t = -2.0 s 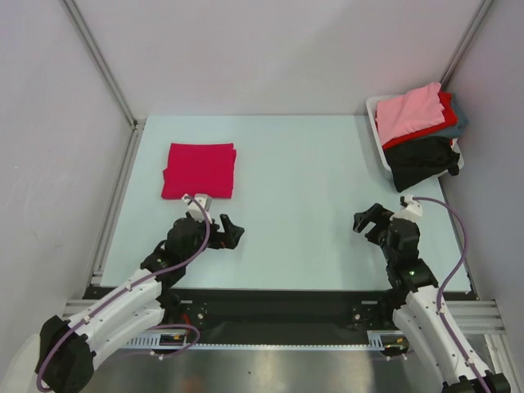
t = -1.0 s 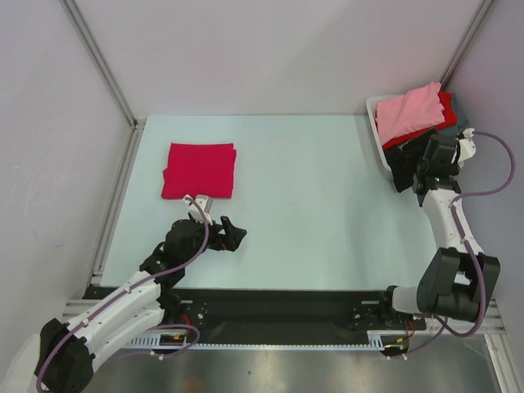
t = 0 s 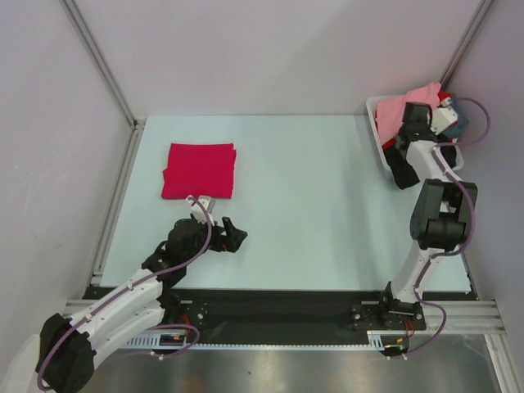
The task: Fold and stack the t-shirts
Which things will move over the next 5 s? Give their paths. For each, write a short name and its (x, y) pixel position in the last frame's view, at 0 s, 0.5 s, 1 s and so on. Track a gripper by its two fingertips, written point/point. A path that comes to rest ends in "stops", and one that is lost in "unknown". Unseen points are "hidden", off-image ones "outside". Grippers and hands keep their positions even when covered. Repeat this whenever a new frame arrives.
black t-shirt: (418, 159) (306, 88) (345, 201) (348, 202) (348, 202) (348, 202) (346, 201) (346, 200) (339, 199) (330, 193) (319, 178)
folded crimson t-shirt: (199, 171) (199, 171) (199, 171) (199, 171) (199, 171) (199, 171) (199, 171) (183, 170) (176, 171) (172, 172) (172, 172)
robot's left gripper: (224, 228)/(245, 232) (225, 229)/(245, 233) (224, 230)/(246, 234) (215, 227)/(238, 228) (233, 199)/(255, 195) (239, 178)/(260, 172) (235, 176)/(256, 171) (208, 174)/(227, 164) (204, 181)/(223, 172) (227, 172)/(249, 165) (209, 166)/(231, 157)
robot's right gripper: (414, 138)/(414, 138) (348, 73)/(348, 73) (328, 176)/(353, 182) (360, 195)/(374, 203) (376, 201)/(390, 214) (375, 205)/(387, 217) (378, 209)/(378, 209) (378, 204)/(378, 204) (376, 200)/(376, 200) (303, 150)/(303, 150) (366, 128)/(366, 128)

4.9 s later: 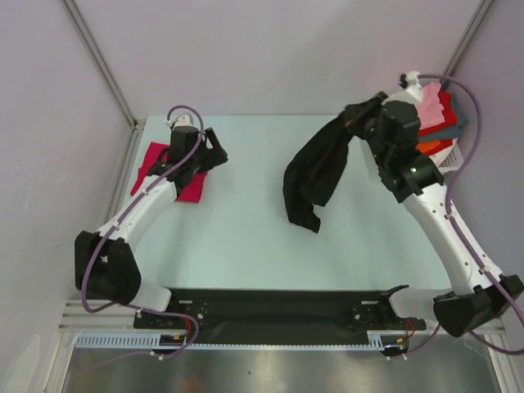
black t-shirt: (315, 170) (326, 193) (327, 193) (312, 195) (299, 202) (301, 213) (301, 217) stops
robot's left gripper: (203, 164)/(225, 154) (265, 195)/(284, 196) (284, 210)/(288, 210) (253, 188)/(253, 188) (228, 181)/(228, 181) (230, 183)/(251, 181) (221, 205)/(241, 202) (219, 209)/(238, 206) (217, 207)/(236, 204) (217, 211)/(236, 207) (219, 214)/(238, 210)
robot's right gripper: (347, 108)/(347, 108) (370, 160)/(370, 160) (374, 161)/(374, 161) (383, 162)/(383, 162) (386, 153)/(386, 153) (343, 155)/(360, 171) (347, 211)/(358, 221) (329, 239)/(337, 245) (332, 238)/(334, 240) (335, 229)/(335, 229) (381, 188)/(381, 188)

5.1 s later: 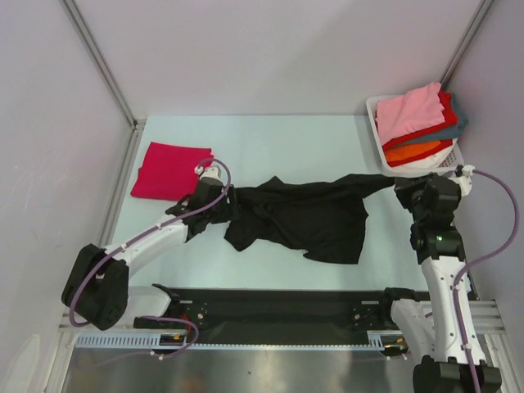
black t-shirt: (305, 214) (308, 215) (311, 214) (311, 213) (311, 207) (318, 216) (318, 220) stops
robot's left gripper: (220, 213)/(239, 210) (232, 202)/(248, 199) (242, 188)/(257, 185) (257, 182)/(261, 181) (249, 160)/(249, 160) (236, 198)/(236, 198) (233, 205)/(246, 202) (249, 216)/(260, 214) (248, 224)/(260, 222) (251, 228)/(259, 227) (258, 226)/(259, 226)
robot's right gripper: (398, 179)/(398, 179) (399, 179)/(399, 179) (419, 168)/(419, 168) (421, 164)/(421, 164) (424, 163)/(424, 163) (429, 167)/(429, 167) (415, 185)/(415, 185) stops

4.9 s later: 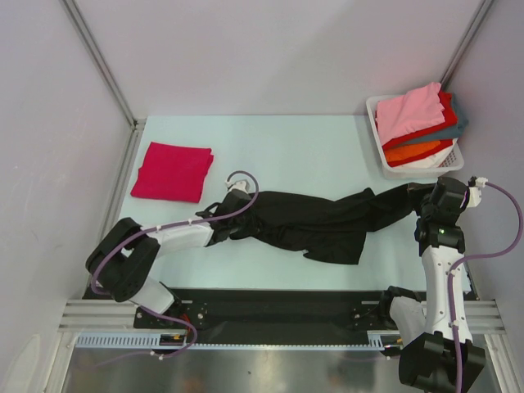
black t-shirt: (319, 222) (314, 219) (298, 187) (320, 151) (329, 210) (287, 191) (293, 79) (291, 123) (298, 157) (299, 172) (298, 176)
robot's left gripper: (257, 227)/(261, 226) (247, 207)/(247, 207) (207, 138)/(207, 138) (178, 110)/(178, 110) (148, 106)/(148, 106) (194, 123)/(194, 123) (180, 19)/(180, 19) (213, 143)/(213, 143) (219, 197)/(219, 197) (212, 219)/(212, 219) (212, 226)/(212, 226)
robot's right gripper: (412, 184)/(412, 184) (401, 182)/(401, 182) (394, 117)/(394, 117) (466, 111)/(466, 111) outside (399, 97)/(399, 97) outside (378, 126)/(378, 126) (374, 188)/(374, 188) (385, 221)/(385, 221) (379, 225)/(379, 225)

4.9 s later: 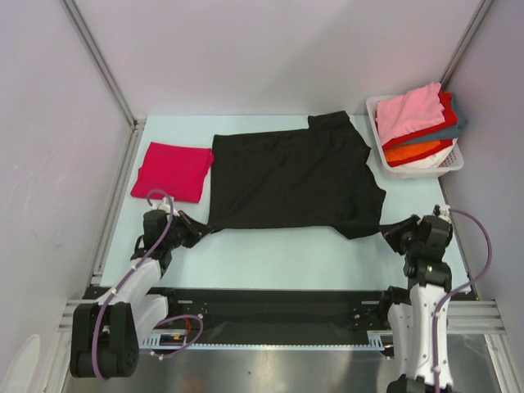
black t-shirt: (299, 178) (297, 169) stops
robot's left gripper: (212, 228)/(212, 228) (211, 206)/(211, 206) (215, 192)/(215, 192) (213, 184)/(213, 184) (214, 180)/(214, 180) (208, 177)/(217, 168) (208, 187)/(220, 178) (208, 202)/(218, 192) (208, 205)/(214, 195) (214, 210)/(220, 200) (215, 203)/(215, 203)
robot's right gripper: (381, 227)/(381, 227) (385, 182)/(385, 182) (381, 160)/(381, 160) (373, 155)/(373, 155) (370, 150)/(370, 150) (359, 141)/(373, 151) (372, 178)/(377, 184) (373, 191)/(377, 200) (373, 192)/(373, 192) (379, 198)/(379, 198) (376, 196)/(380, 207)

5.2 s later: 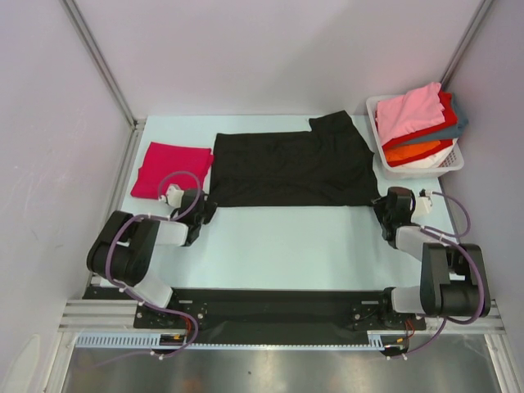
black t-shirt: (297, 166) (296, 166) (296, 167) (296, 168) (296, 168) (296, 165) (295, 187) (294, 203) (293, 208) stops
robot's left gripper: (214, 203)/(214, 203) (210, 203)/(210, 203) (208, 202)/(208, 202) (208, 201)/(208, 201) (208, 201)/(208, 201) (206, 196)/(206, 196) (193, 189)/(193, 189) (194, 239)/(194, 239) (179, 240)/(190, 225) (181, 200)/(199, 186) (201, 152)/(220, 143)
robot's right gripper: (377, 199)/(380, 208) (374, 196)/(376, 203) (381, 200)/(382, 204) (369, 203)/(372, 211) (369, 203)/(369, 203) (375, 194)/(375, 194) (379, 191)/(379, 191) (378, 241)/(379, 242) (381, 226)/(388, 238) (366, 166)/(377, 174) (349, 127)/(361, 132)

